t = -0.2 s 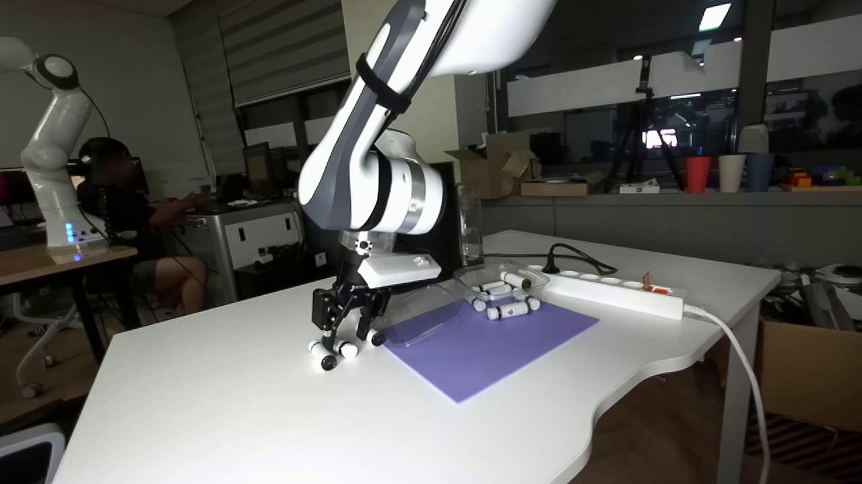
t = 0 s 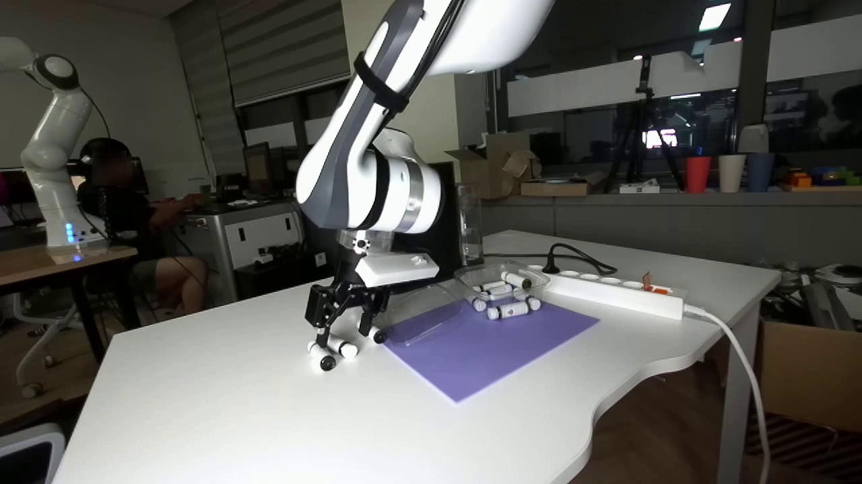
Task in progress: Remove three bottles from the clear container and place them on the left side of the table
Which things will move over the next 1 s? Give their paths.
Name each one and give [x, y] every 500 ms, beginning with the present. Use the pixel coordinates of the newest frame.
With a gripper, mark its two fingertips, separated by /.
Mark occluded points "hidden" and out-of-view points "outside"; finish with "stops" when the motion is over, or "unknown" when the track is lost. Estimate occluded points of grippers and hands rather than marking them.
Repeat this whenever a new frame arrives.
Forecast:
white bottle with black cap: [372, 332] [357, 338] [345, 343]
gripper: [362, 334]/[324, 344] [340, 321]/[296, 326] [339, 272]/[296, 270]

